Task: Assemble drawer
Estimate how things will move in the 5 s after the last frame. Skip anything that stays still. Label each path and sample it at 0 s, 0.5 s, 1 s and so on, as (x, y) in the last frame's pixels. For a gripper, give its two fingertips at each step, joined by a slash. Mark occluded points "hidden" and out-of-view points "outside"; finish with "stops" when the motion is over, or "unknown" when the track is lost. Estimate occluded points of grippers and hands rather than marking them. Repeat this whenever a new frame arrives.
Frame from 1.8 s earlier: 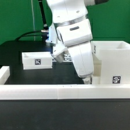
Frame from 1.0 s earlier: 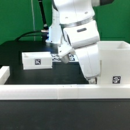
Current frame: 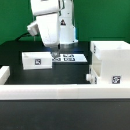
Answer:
white drawer with round knob: (37, 60) (37, 60) (37, 60) (37, 60) (37, 60) (37, 60) (37, 60) (37, 60) (37, 60) (39, 60) (42, 61)
gripper: (56, 57)/(57, 51) (54, 55)/(58, 49) (45, 54)/(57, 48) (42, 52)/(58, 48) (41, 52)/(59, 48) (39, 53)/(56, 51) (39, 53)/(56, 52) (43, 59)/(60, 57) (43, 62)/(58, 60) (49, 61)/(53, 61) (53, 61)/(54, 61)

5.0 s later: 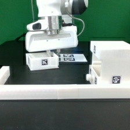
white drawer with round knob: (42, 61) (48, 58) (54, 55) (59, 54) (64, 55) (67, 56) (68, 58) (70, 59) (73, 60) (75, 60) (76, 62)
gripper: (53, 61)/(54, 61) (65, 56)/(66, 56) (66, 53)/(67, 53) (63, 54)/(63, 54) (61, 54)/(61, 54) (62, 55)/(62, 54) (62, 57)/(62, 56) (63, 57)/(63, 57) (65, 58)/(65, 58) (67, 58)/(67, 58) (67, 60)/(67, 60)

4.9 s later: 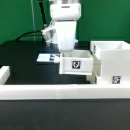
white drawer with round knob: (76, 62) (77, 62) (79, 63) (82, 63) (84, 63) (86, 64) (90, 64) stops
gripper: (67, 60)/(67, 60) (69, 60)/(69, 60) (70, 61)/(69, 60) (72, 60)/(72, 60) (73, 61)/(73, 60) (76, 61)/(76, 61) (80, 62)/(79, 61) (80, 62)/(79, 59) (80, 54)/(78, 49) (71, 46)/(70, 41) (65, 58)/(64, 52)

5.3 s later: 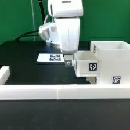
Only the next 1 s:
white drawer with round knob: (90, 64) (99, 64) (107, 64)
gripper: (67, 64)/(65, 57) (78, 69)/(74, 61) (91, 68)/(86, 60)

